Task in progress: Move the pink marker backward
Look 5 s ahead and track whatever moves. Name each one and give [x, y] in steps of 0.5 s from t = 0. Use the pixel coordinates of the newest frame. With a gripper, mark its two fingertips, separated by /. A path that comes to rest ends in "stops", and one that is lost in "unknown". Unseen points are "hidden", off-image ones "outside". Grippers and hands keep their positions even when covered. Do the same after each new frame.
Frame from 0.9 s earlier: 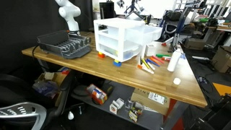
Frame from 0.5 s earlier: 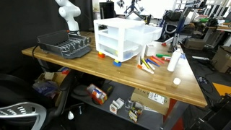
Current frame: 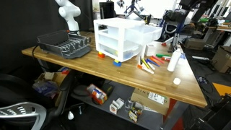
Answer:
gripper: [193, 19]/[179, 21] [185, 38]/[175, 41] [185, 39]/[175, 42] [174, 55]/[167, 60] [163, 68]/[159, 76] [162, 68]/[158, 75] [162, 60]/[158, 67] [154, 65]/[151, 72] [153, 67]/[149, 74] [152, 70]/[147, 75] [152, 71]/[148, 74]

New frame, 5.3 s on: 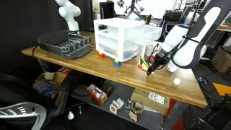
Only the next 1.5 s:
white marker with pinkish-orange cap: [145, 69] [144, 70] [147, 69] [150, 68]
gripper: [152, 71]/[148, 74] [150, 72]/[148, 73] [153, 72]/[152, 73] [158, 70]/[157, 71]

